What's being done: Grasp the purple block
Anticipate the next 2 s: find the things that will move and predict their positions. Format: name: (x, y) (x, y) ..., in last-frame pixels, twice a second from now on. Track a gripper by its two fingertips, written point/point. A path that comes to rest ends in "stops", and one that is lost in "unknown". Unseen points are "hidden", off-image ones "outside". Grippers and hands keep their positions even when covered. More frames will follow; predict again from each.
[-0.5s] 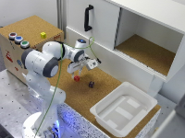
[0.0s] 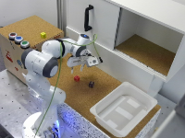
gripper: (82, 67)/(74, 69) (90, 71)/(80, 70) (97, 79)/(87, 76) (97, 82)/(88, 78) (96, 81)/(86, 78)

